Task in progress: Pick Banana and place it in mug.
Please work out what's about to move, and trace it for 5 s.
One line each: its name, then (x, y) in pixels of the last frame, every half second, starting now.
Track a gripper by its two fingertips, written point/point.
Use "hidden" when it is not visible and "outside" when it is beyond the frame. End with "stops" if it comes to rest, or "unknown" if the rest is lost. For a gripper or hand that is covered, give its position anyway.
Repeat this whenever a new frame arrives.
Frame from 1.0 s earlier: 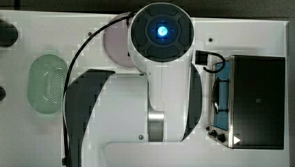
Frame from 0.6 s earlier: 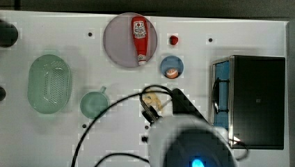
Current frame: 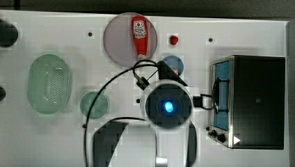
gripper: (166, 108)/(147, 88) (164, 108)/(147, 97) (162, 109)/(147, 99) (159, 106)/(145, 98) (154, 102)/(146, 97) (156, 104)/(147, 99) (163, 104)/(152, 97) (136, 111)/(125, 103) (91, 120)/(82, 112) (89, 117)/(82, 109) (98, 118)/(86, 102)

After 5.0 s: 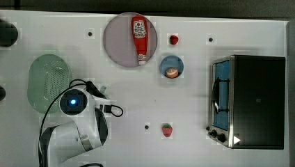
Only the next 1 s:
gripper: (97, 117)/(86, 102) (99, 110)/(86, 93) (119, 98)/(104, 73)

